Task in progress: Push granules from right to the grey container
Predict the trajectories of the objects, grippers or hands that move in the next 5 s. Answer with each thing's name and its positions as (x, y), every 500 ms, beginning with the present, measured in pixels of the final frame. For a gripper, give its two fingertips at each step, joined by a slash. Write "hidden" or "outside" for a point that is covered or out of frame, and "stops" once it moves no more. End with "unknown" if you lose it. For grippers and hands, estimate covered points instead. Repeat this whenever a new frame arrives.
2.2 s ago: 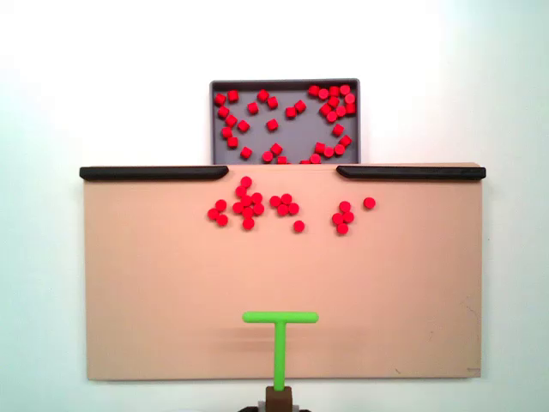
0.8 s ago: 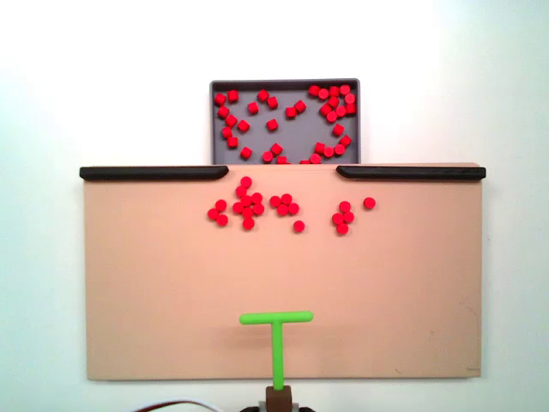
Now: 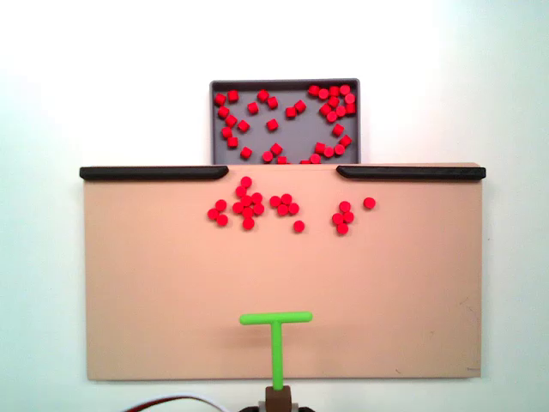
green T-shaped pusher: (277, 356) (289, 358) (354, 352) (430, 329) (458, 294) (448, 270) (433, 253) (420, 244) (410, 237) (401, 230) (391, 226)
red granule: (369, 203) (369, 203) (369, 203) (369, 203) (369, 203) (369, 203) (369, 203) (369, 203) (366, 203) (359, 201) (349, 198)
black robot gripper: (258, 409)/(298, 409) (269, 407)/(308, 409) (354, 401)/(392, 389) (454, 373)/(478, 340) (486, 329)/(505, 293) (478, 301)/(495, 264) (463, 283)/(478, 245) (450, 273)/(465, 236) (440, 264)/(454, 227) (432, 255)/(444, 218) (422, 251)/(433, 214)

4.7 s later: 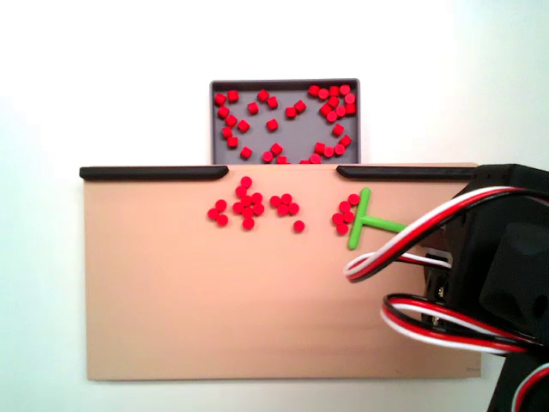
green T-shaped pusher: (396, 227) (388, 225) (372, 219) (362, 215) (353, 208) (343, 199) (337, 191) (329, 182) (323, 148) (315, 209) (299, 334)
red granule: (353, 199) (346, 197) (329, 191) (322, 188) (314, 182) (306, 175) (302, 167) (299, 137) hidden (305, 130) (305, 129)
red granule: (345, 207) (340, 205) (327, 202) (318, 198) (309, 192) (299, 184) (292, 176) (288, 161) (287, 154) stops
red granule: (348, 217) (341, 215) (324, 212) (314, 208) (304, 201) (293, 192) (285, 185) (278, 181) hidden (274, 179) (274, 179)
red granule: (337, 219) (331, 220) (315, 219) hidden hidden (296, 212) (296, 212) (296, 212) hidden (296, 212) (296, 212)
red granule: (342, 228) (339, 227) (320, 228) hidden hidden (305, 229) (305, 229) hidden hidden (305, 229) (305, 229)
black robot gripper: (427, 251)/(438, 215) (419, 251)/(430, 213) (401, 245)/(414, 208) (389, 244)/(405, 208) (375, 240)/(394, 204) (361, 233)/(383, 198) (349, 224)/(376, 192) (335, 212)/(365, 184) (315, 183)/(356, 165) (294, 251)/(343, 248) (275, 384)/(320, 386)

